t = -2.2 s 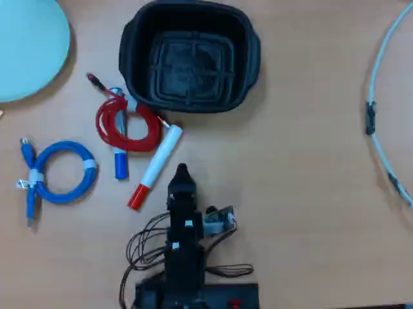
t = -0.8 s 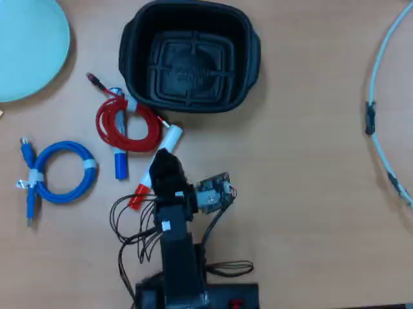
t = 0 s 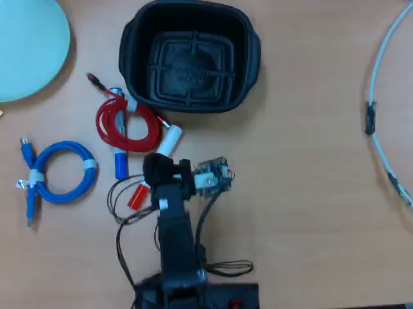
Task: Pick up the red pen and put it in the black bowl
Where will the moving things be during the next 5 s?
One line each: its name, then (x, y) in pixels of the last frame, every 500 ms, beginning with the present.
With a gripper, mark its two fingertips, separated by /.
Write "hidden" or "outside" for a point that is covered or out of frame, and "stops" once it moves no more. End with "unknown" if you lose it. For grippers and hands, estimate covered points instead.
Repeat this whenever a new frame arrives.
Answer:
white pen with red cap: (155, 167) (155, 167) (155, 167) (155, 167) (155, 167) (155, 167) (157, 167) (159, 167) (160, 161) (161, 149) (161, 138)
black robot gripper: (154, 156)/(161, 183) (157, 158)/(164, 185) (154, 156)/(162, 182) (152, 155)/(160, 180) (153, 155)/(161, 178) (154, 156)/(161, 177) (155, 159)/(161, 175) (157, 162)/(161, 174) (158, 156)/(161, 167) (158, 144)/(160, 156) (158, 132)/(160, 144)

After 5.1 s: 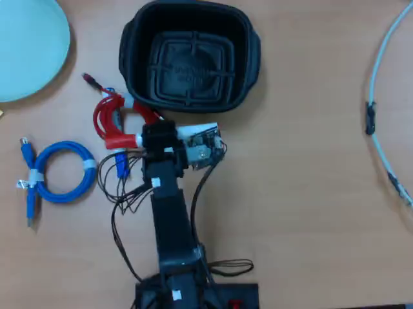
white pen with red cap: (161, 136) (162, 104) (165, 79) (175, 82) (179, 84) (180, 83) (186, 67) (190, 53) stops
black robot gripper: (158, 129)/(160, 142) (160, 97)/(161, 110) (163, 72)/(164, 85) (172, 76)/(173, 88) (176, 78)/(176, 90) (176, 76)/(177, 93) (177, 65)/(176, 91) (177, 68)/(176, 98) (176, 121)/(176, 142) (174, 149)/(176, 161) (179, 160)/(179, 165)

